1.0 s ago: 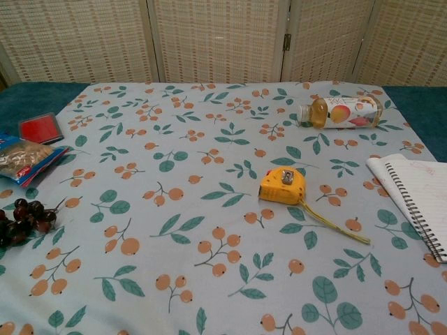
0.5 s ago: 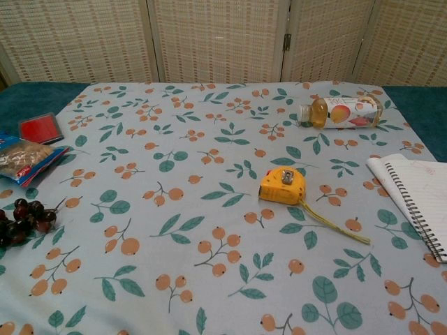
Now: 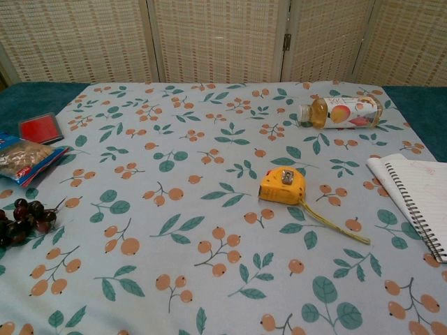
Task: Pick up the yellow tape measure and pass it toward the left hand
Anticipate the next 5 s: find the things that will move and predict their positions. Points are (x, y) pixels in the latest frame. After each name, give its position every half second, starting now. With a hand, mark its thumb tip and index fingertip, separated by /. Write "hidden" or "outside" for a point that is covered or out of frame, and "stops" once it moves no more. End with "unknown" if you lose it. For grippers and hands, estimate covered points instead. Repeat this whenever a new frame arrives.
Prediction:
yellow tape measure: (283, 186) (283, 186) (283, 186) (284, 182) (284, 182) (283, 181) (265, 162) (233, 128) (200, 120) (189, 123) (189, 125)
left robot hand: outside outside outside outside outside outside outside (105, 102)/(124, 0) (174, 110)/(192, 8) (190, 113)/(208, 15) (189, 114)/(205, 23)
right robot hand: outside (378, 190)/(339, 115) (306, 198)/(276, 132) (289, 196)/(264, 136) (288, 198)/(263, 146) (282, 198)/(265, 167) (262, 177)/(252, 145) (224, 141)/(225, 106) (188, 133)/(195, 95) (177, 137)/(183, 98) (176, 140)/(182, 101)

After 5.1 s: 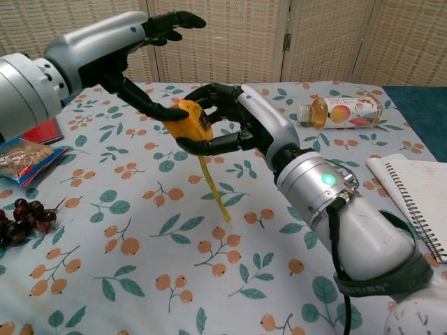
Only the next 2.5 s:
yellow tape measure: (189, 126) (189, 124) (192, 122) (194, 119) (197, 117) (199, 114)
left robot hand: (188, 114)/(205, 24) (175, 108)/(193, 18) (169, 102)/(189, 35) (162, 92)/(182, 67) (156, 83)/(172, 83) (155, 81)/(165, 85)
right robot hand: (177, 140)/(182, 102) (179, 140)/(184, 102) (180, 138)/(186, 100) (183, 136)/(189, 99) (186, 133)/(192, 96) (189, 131)/(195, 94)

